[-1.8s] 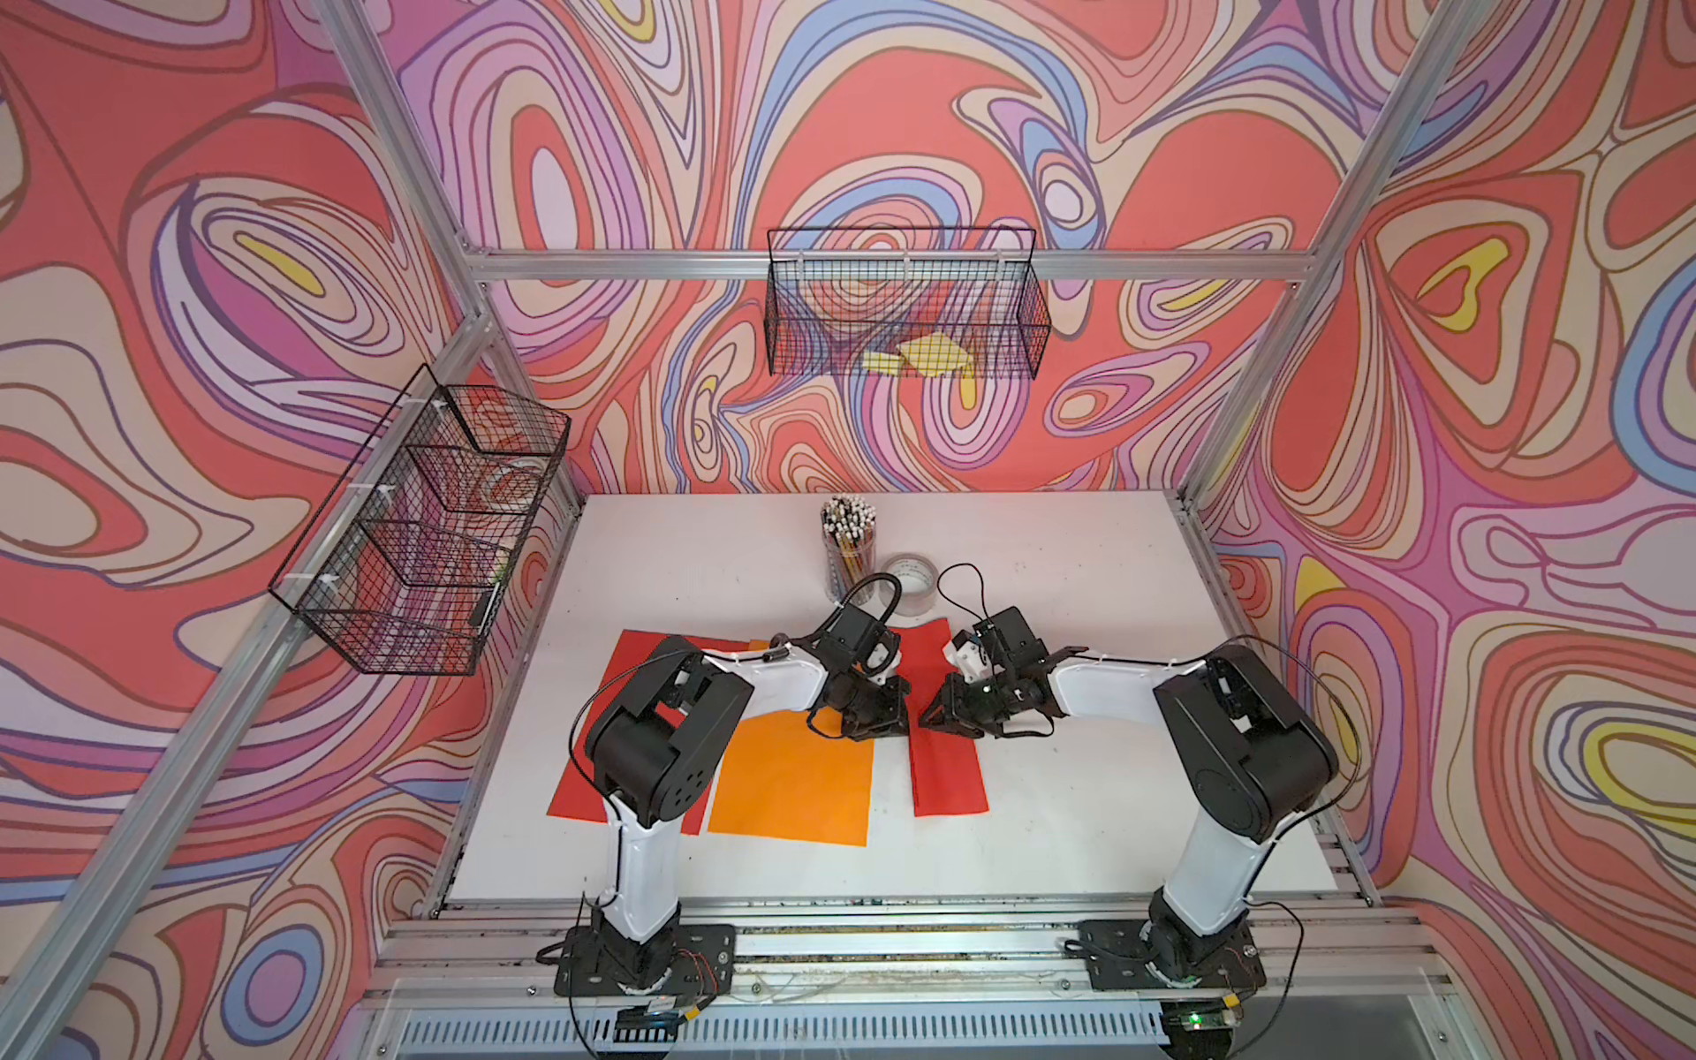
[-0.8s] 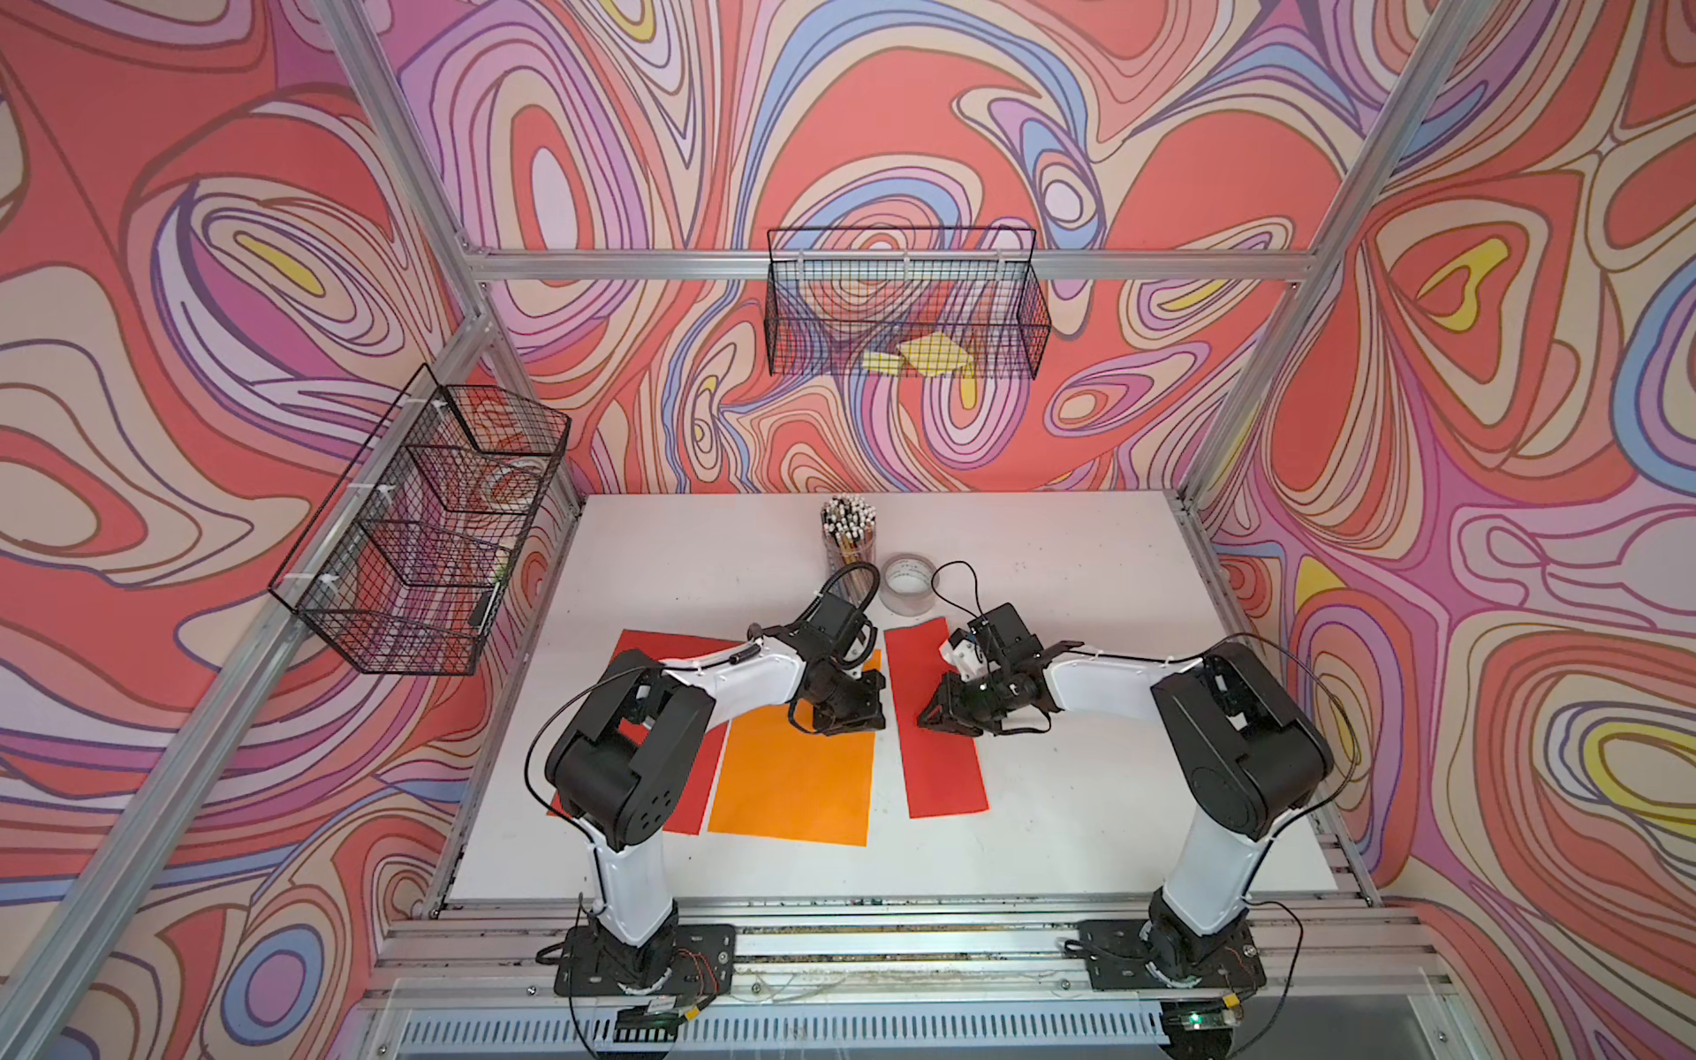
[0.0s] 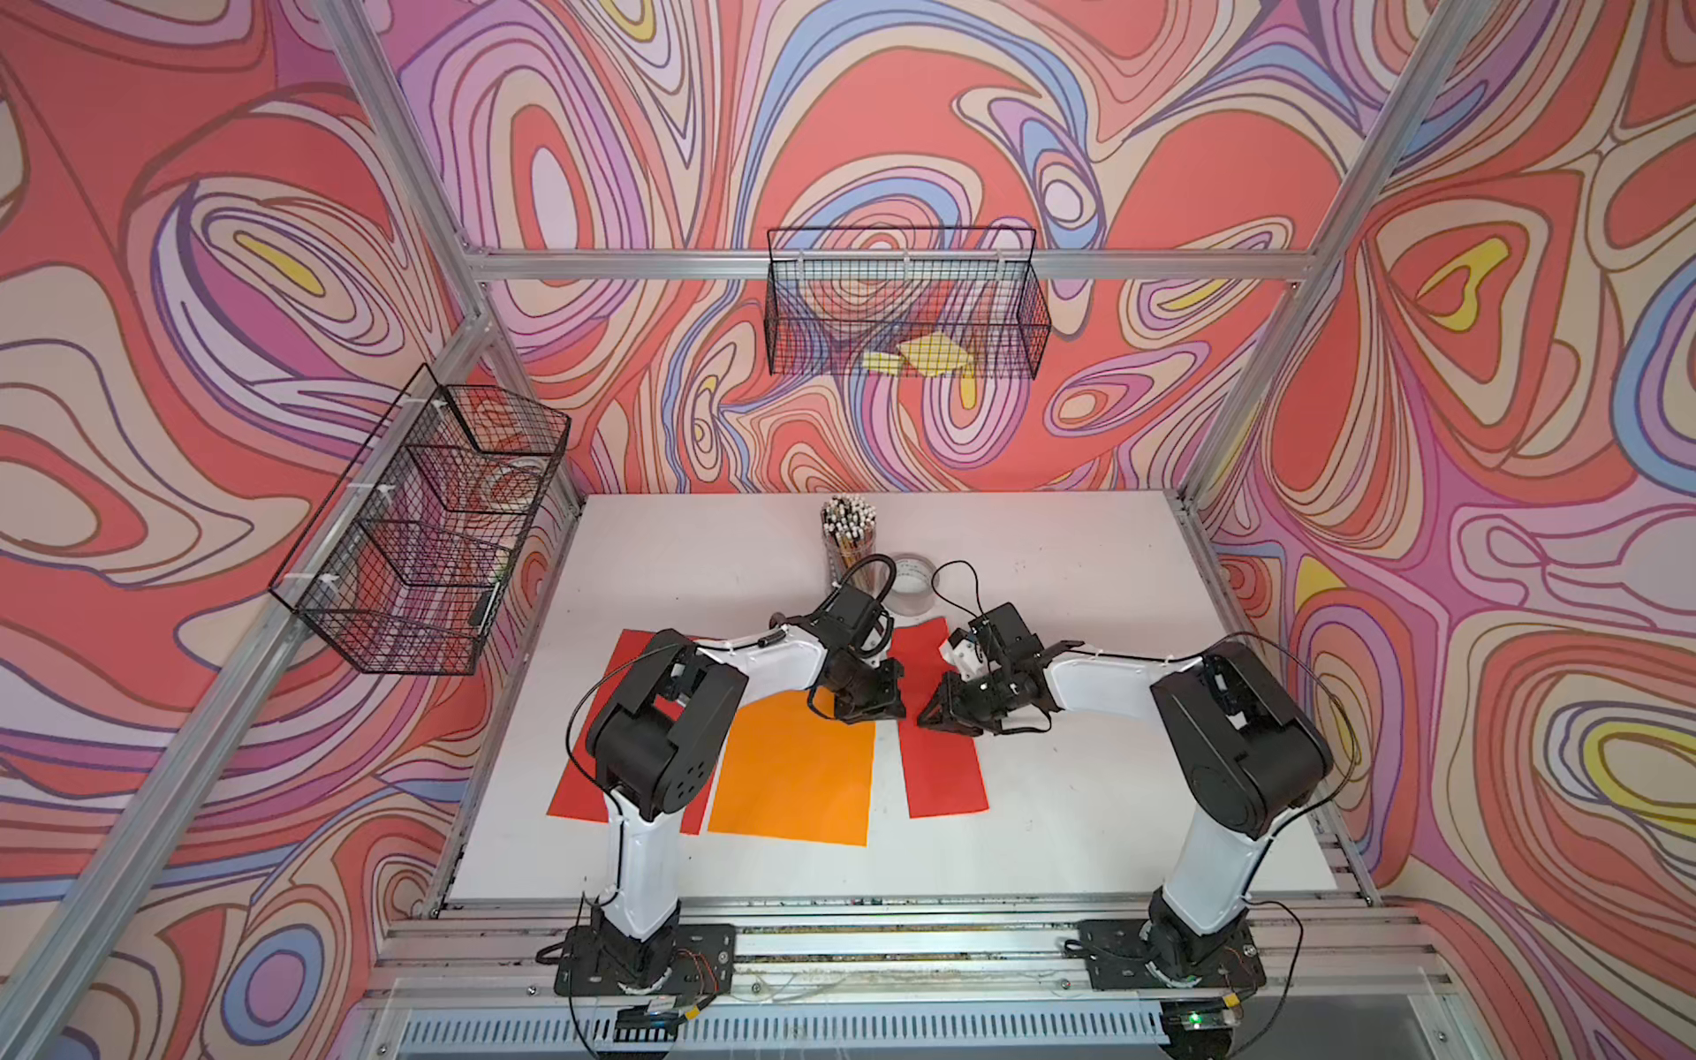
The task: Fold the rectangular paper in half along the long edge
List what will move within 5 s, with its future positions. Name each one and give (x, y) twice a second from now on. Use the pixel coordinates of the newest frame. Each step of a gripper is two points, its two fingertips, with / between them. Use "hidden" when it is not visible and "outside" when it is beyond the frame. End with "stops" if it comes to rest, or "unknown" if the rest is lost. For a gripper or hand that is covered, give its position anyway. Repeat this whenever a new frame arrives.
folded red paper: (938, 718) (938, 718) (941, 718) (941, 718) (939, 718) (937, 717) (941, 701) (938, 678) (933, 660) stops
robot's left gripper: (905, 715)/(905, 715) (910, 716)/(910, 716) (912, 717)/(913, 717) (913, 717)/(913, 717) (913, 717)/(914, 717) (907, 717)/(917, 714) (887, 694)/(918, 682) (903, 662)/(921, 646) (897, 689)/(919, 672) (921, 658)/(926, 639) (924, 646)/(925, 639)
robot's right gripper: (920, 723)/(930, 727) (921, 723)/(932, 727) (974, 652)/(1005, 665) (965, 712)/(994, 725) (953, 729)/(964, 735) (959, 731)/(960, 731) (960, 723)/(960, 724) (949, 669)/(950, 670) stops

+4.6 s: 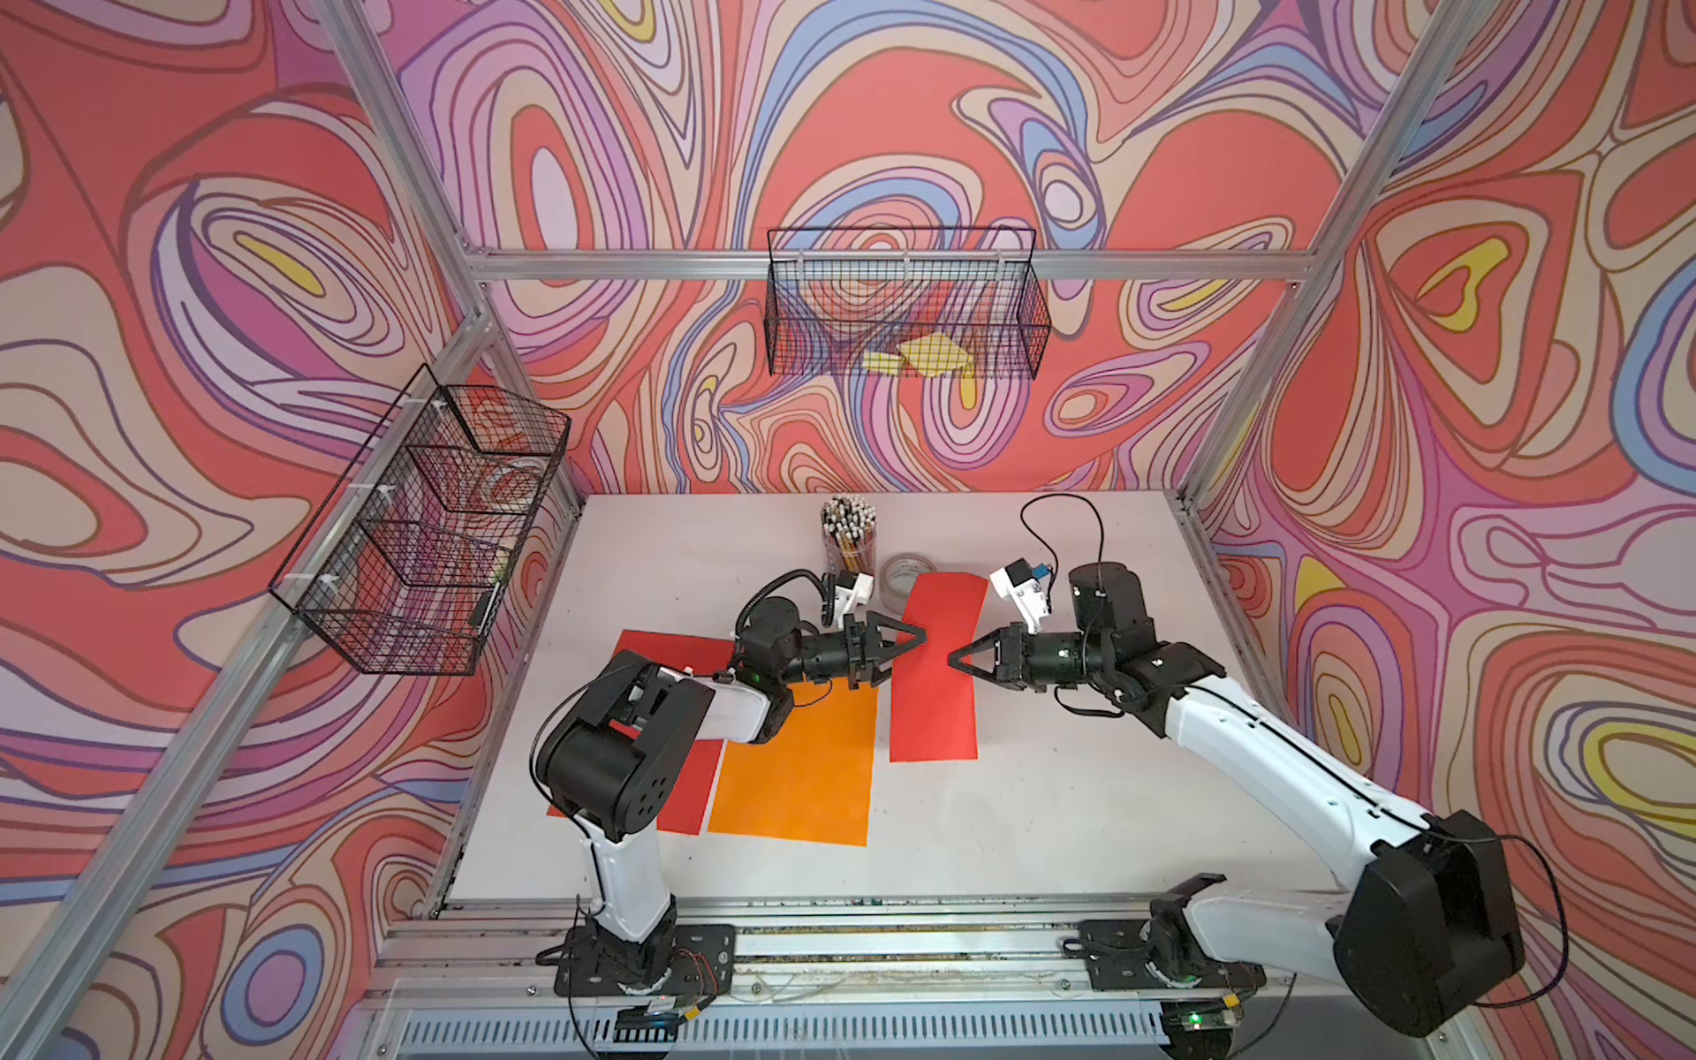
robot's left gripper: (922, 654)/(926, 637) (924, 645)/(925, 640) (923, 644)/(923, 644) (921, 650)/(921, 650) (917, 658)/(918, 657) stops
robot's right gripper: (951, 659)/(951, 659) (952, 664)/(952, 665) (949, 669)/(958, 673) (942, 652)/(949, 655) (941, 645)/(947, 649) (939, 628)/(942, 630) (945, 606)/(950, 608) (951, 585)/(951, 586) (954, 562)/(956, 563) (945, 583)/(962, 597) (953, 643)/(961, 654)

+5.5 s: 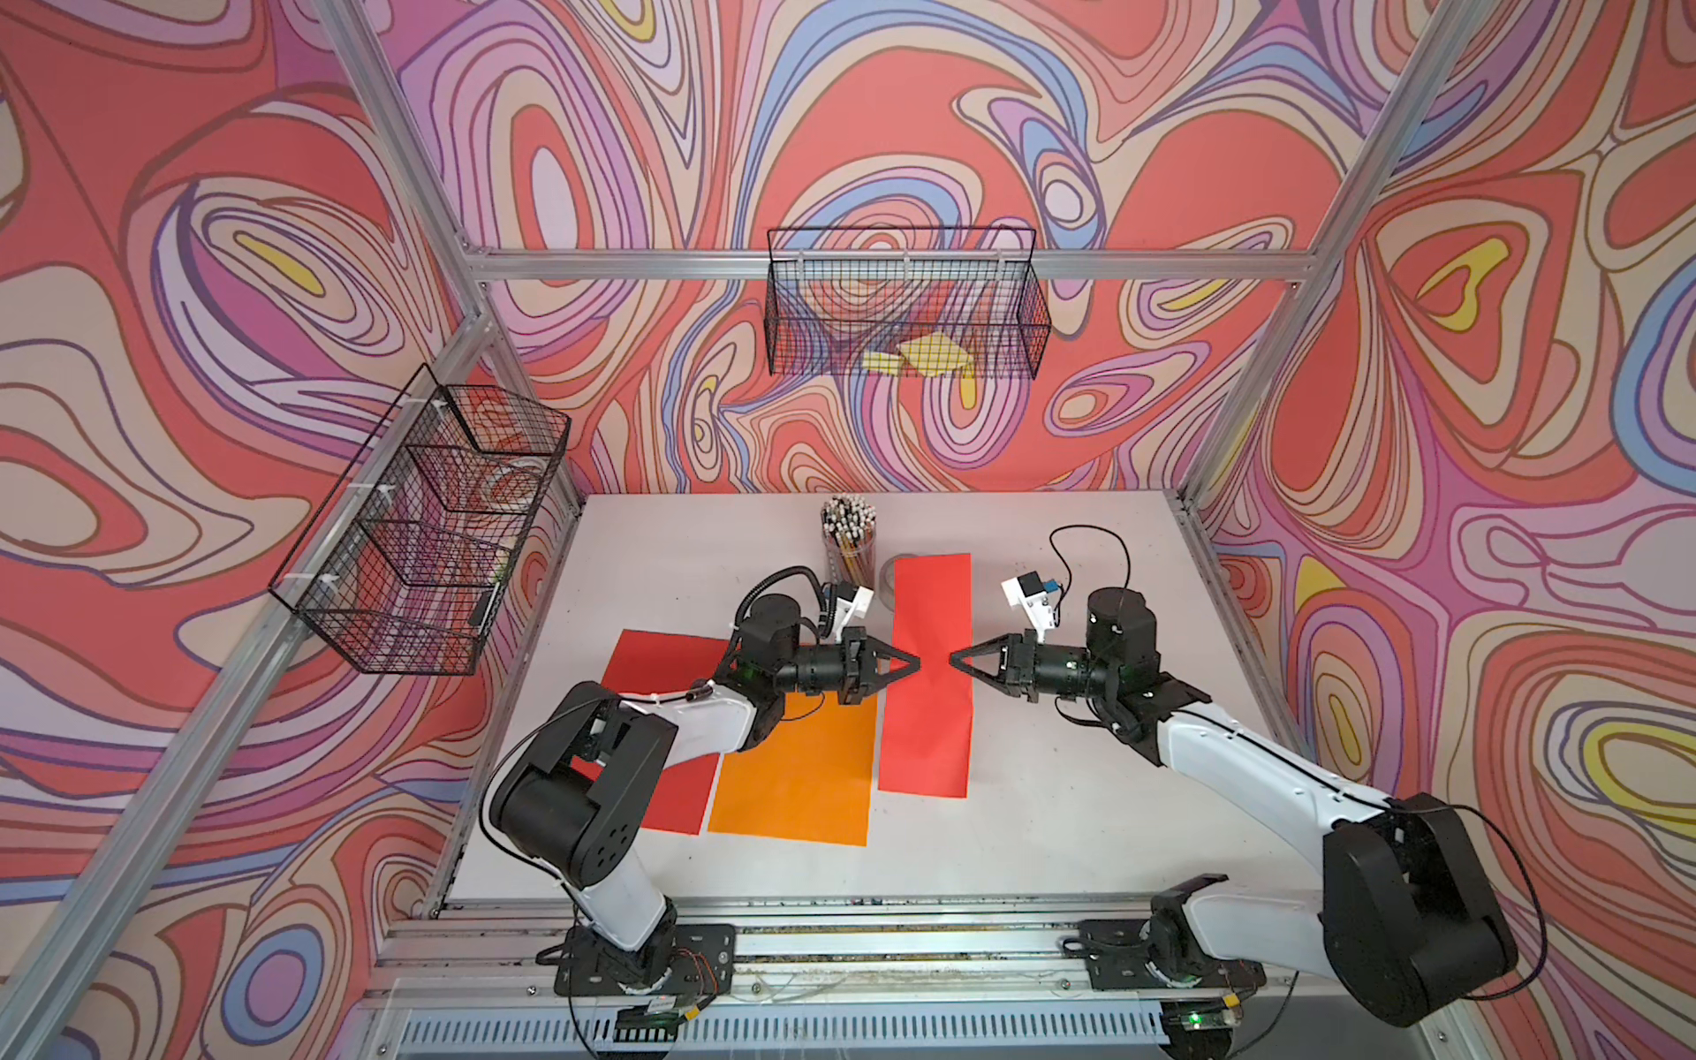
folded red paper: (928, 676) (933, 670) (936, 664) (938, 658) (936, 649) (933, 647) (929, 642) (923, 633) (992, 660) (1015, 685) (1012, 700)
robot's left gripper: (920, 667)/(920, 666) (925, 661)/(925, 661) (930, 648)/(930, 647) (931, 644)/(931, 644) (927, 637)/(927, 636) (925, 635)/(926, 634) (918, 628)/(918, 628) (912, 622)/(913, 622) (983, 629)/(984, 628) (1018, 668)/(1020, 668) (966, 674)/(1016, 657)
robot's right gripper: (952, 658)/(952, 659) (957, 675)/(957, 676) (959, 691)/(960, 691) (961, 697)/(962, 699) (962, 705)/(965, 708) (956, 719)/(956, 720) (956, 732)/(957, 734) (957, 733)/(964, 740) (1060, 667)/(1097, 688) (1053, 683)/(1098, 707) (1044, 687)/(1089, 710)

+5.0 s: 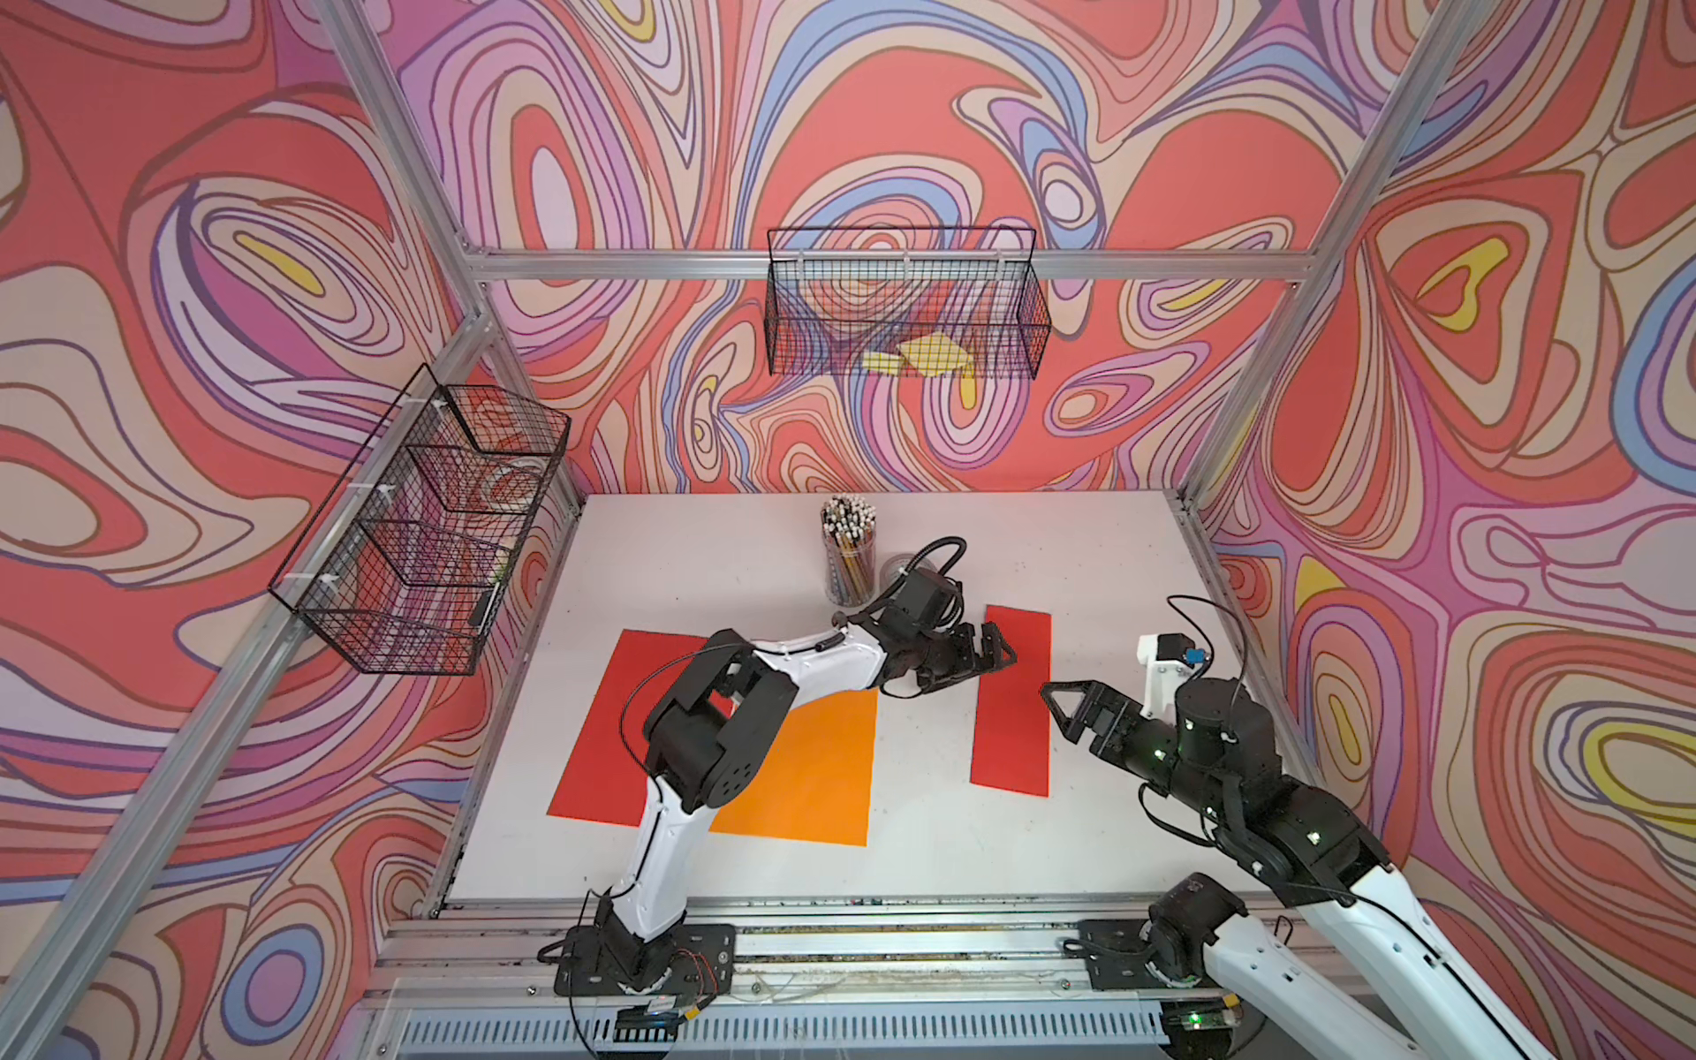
orange paper: (800, 739) (800, 739) (800, 739) (803, 739) (818, 733) (835, 726) (841, 721) stops
robot's left gripper: (966, 674)/(1016, 657) (740, 547)/(818, 541) (697, 665)/(746, 656) (782, 739)/(787, 737) (807, 740)/(808, 740) (833, 733)/(833, 733) stops
robot's right gripper: (1044, 687)/(1089, 710) (1020, 664)/(1060, 679) (912, 684)/(948, 698) (864, 738)/(902, 744) (849, 733)/(886, 738) (854, 738)/(891, 743) (866, 754)/(898, 762) (843, 725)/(875, 738) (875, 676)/(904, 696) (905, 634)/(936, 653) (947, 748)/(982, 773)

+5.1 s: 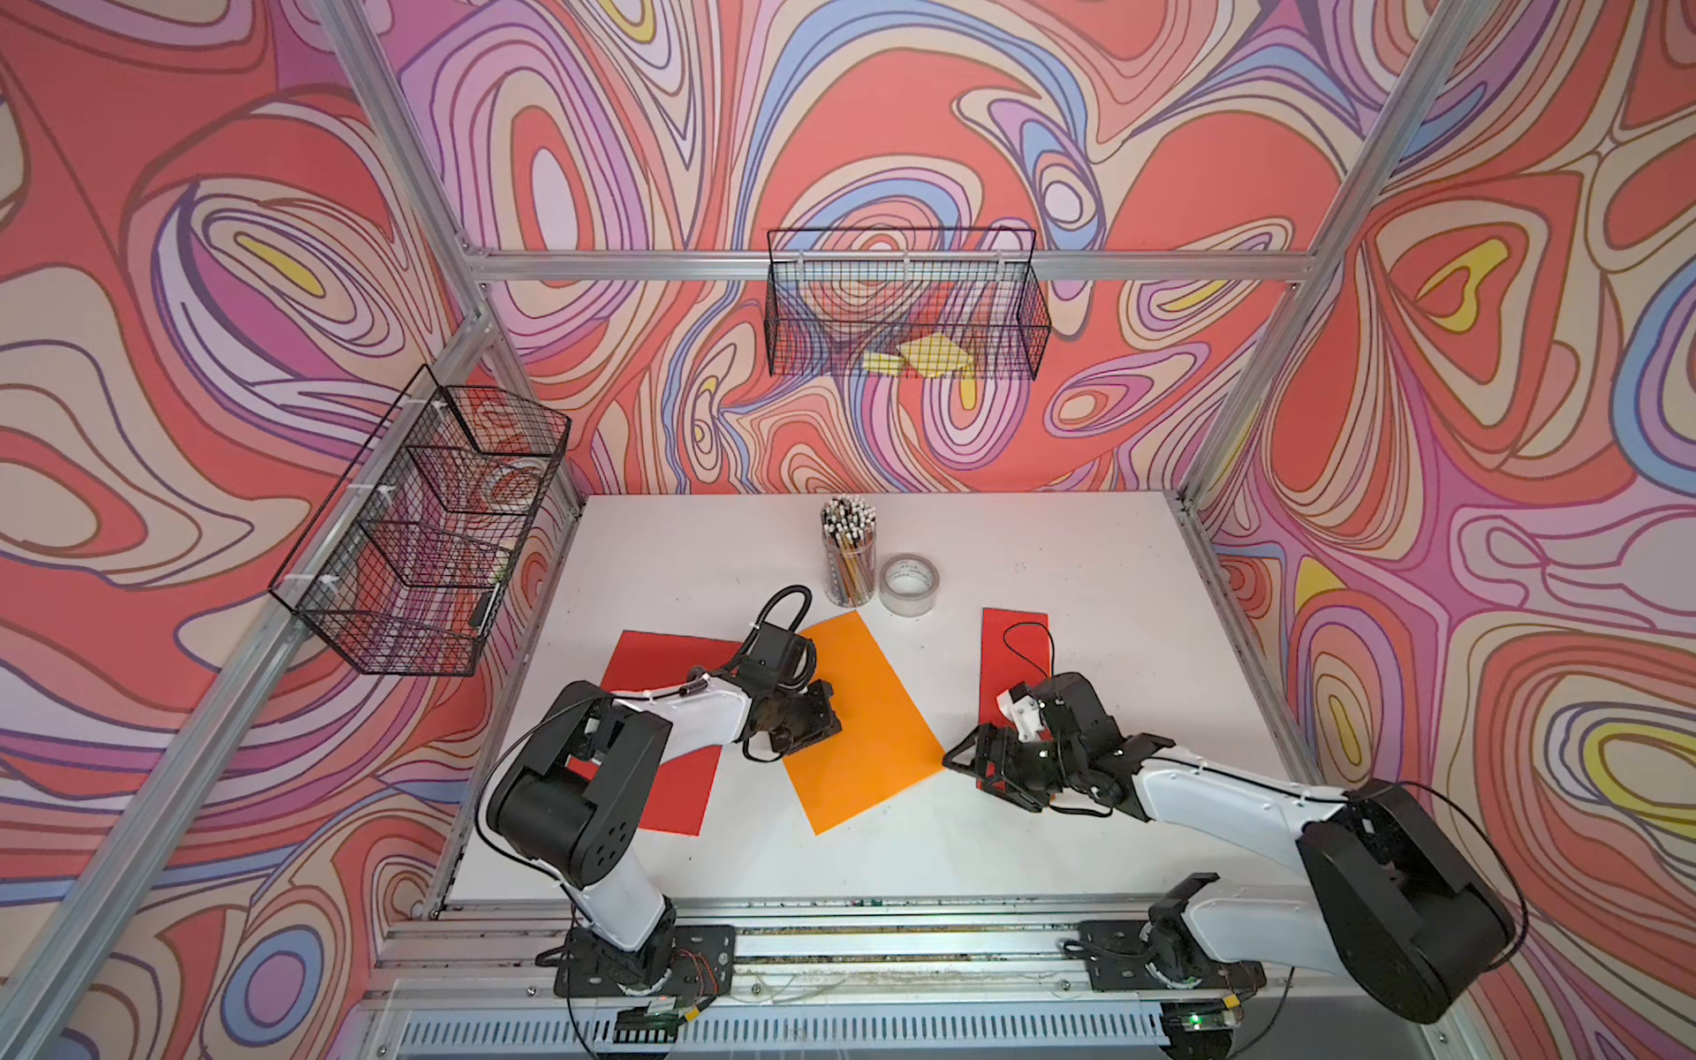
orange paper: (851, 721) (864, 713) (861, 715) (861, 714) (861, 715) (862, 718) (863, 721) (864, 725) (885, 732) (899, 734) (903, 734)
robot's right gripper: (945, 761)/(980, 786) (944, 754)/(972, 787) (912, 722)/(941, 751) (909, 686)/(942, 706) (887, 691)/(921, 707) (863, 686)/(889, 695) (874, 694)/(889, 697) (896, 706)/(899, 707) (916, 719)/(917, 719) (936, 734)/(937, 734) (938, 718)/(951, 721)

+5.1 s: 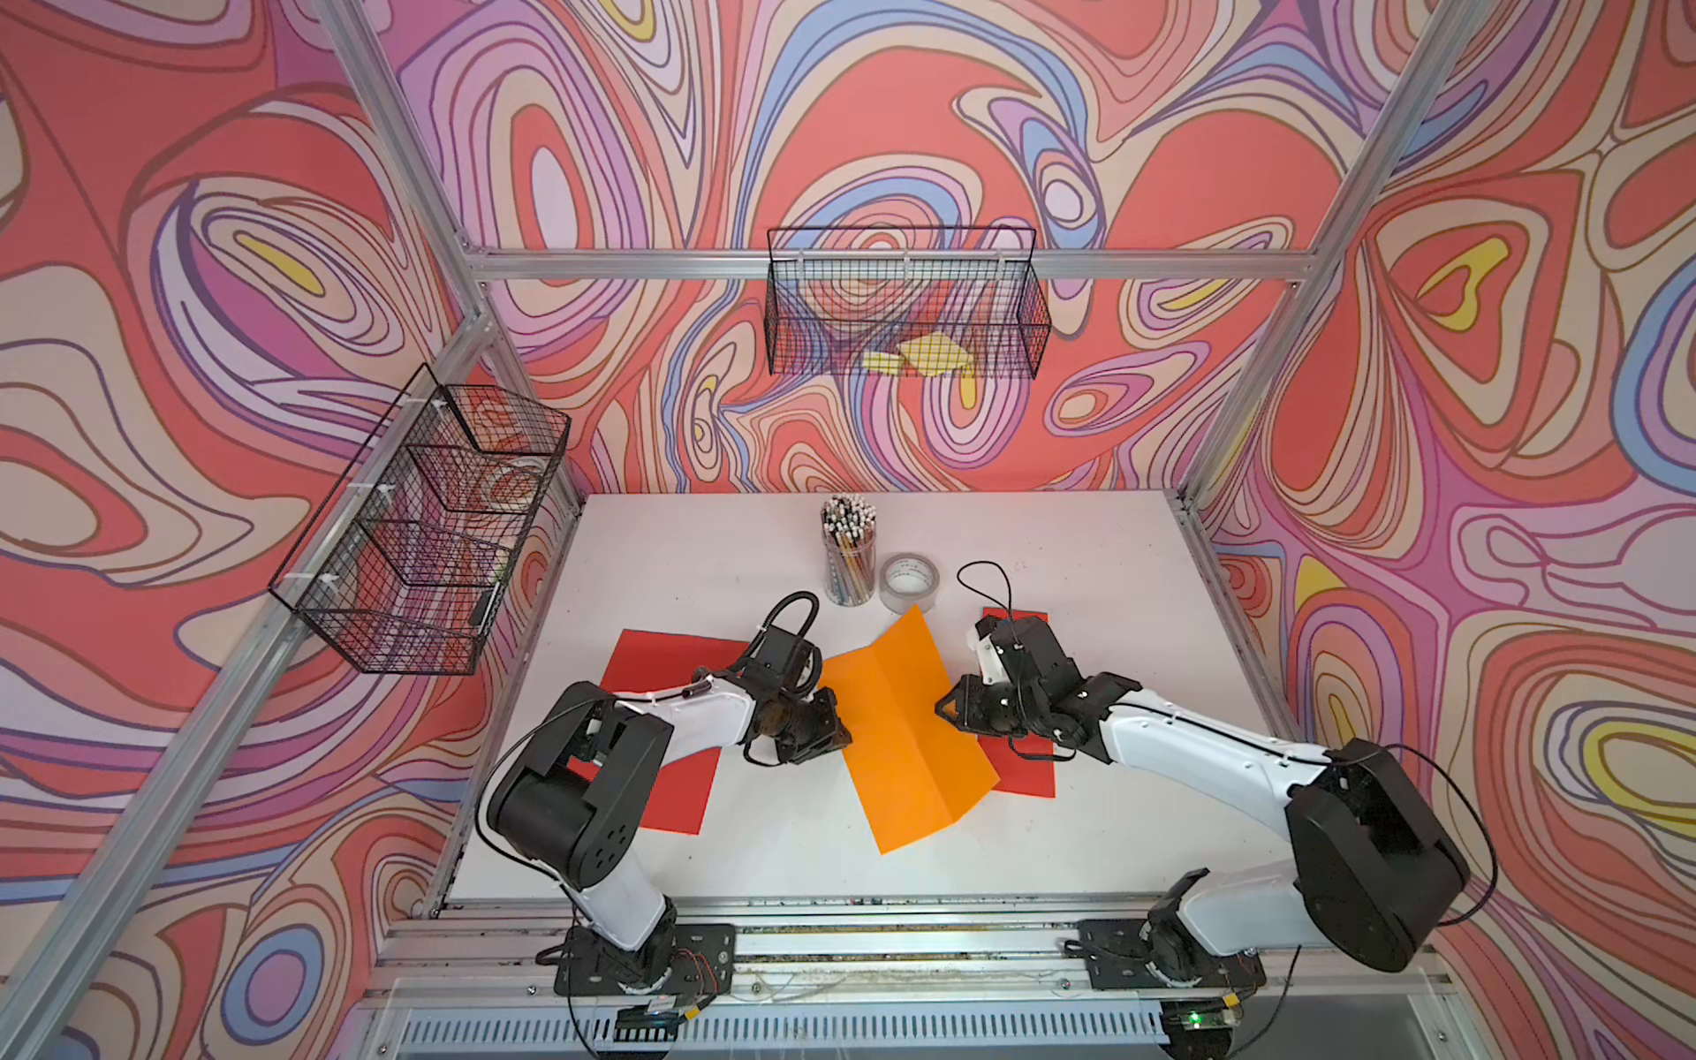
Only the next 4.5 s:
robot's right gripper: (938, 708)/(947, 710) (933, 712)/(934, 712) (904, 728)/(905, 728) (888, 739)/(888, 739) (873, 746)/(879, 747) (864, 755)/(876, 758) stops

